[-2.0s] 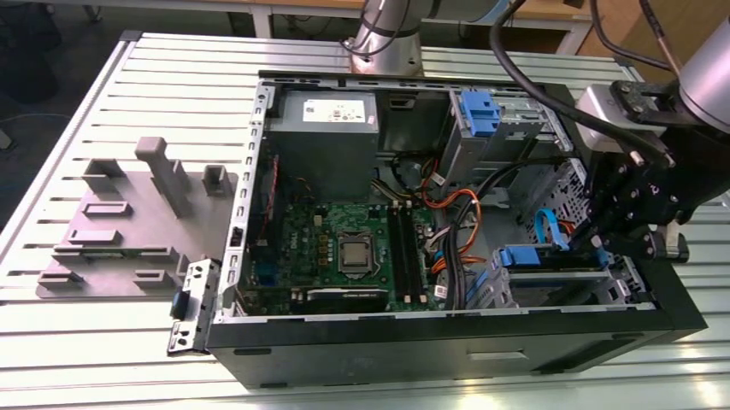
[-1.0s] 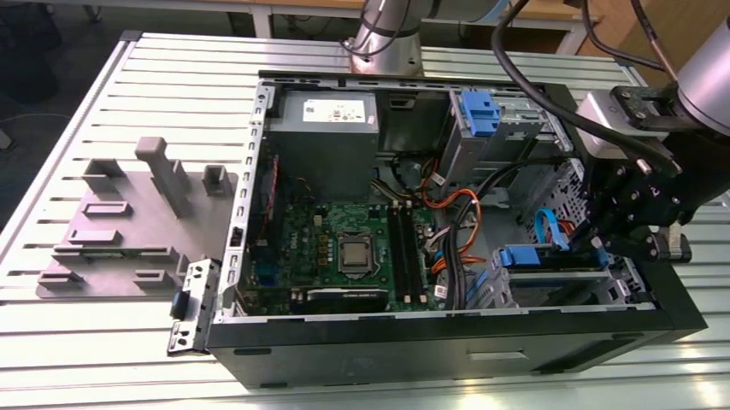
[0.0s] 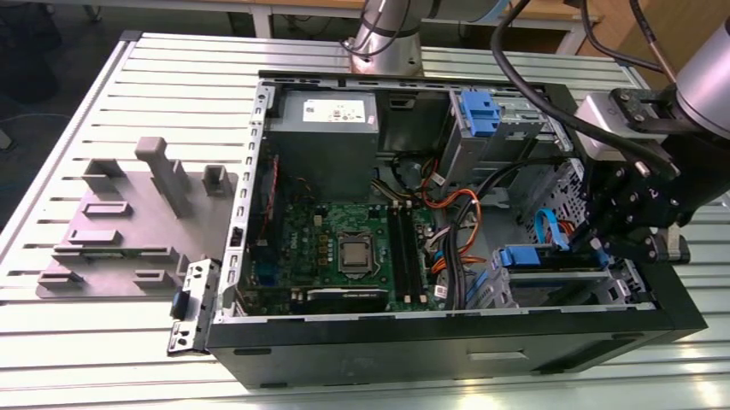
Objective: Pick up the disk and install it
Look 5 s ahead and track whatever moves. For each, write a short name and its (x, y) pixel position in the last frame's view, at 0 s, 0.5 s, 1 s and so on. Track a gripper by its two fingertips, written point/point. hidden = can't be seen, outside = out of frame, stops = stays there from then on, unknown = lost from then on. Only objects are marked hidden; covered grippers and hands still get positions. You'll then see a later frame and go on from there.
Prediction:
gripper: (584, 248)/(587, 253) (584, 248)/(586, 254) (582, 249)/(585, 255) (582, 249)/(584, 255) (581, 251)/(583, 256) (580, 251)/(582, 257) (580, 252)/(582, 257) (578, 249)/(583, 260) (580, 247)/(585, 258) (586, 241)/(591, 252) (593, 233)/(599, 245)

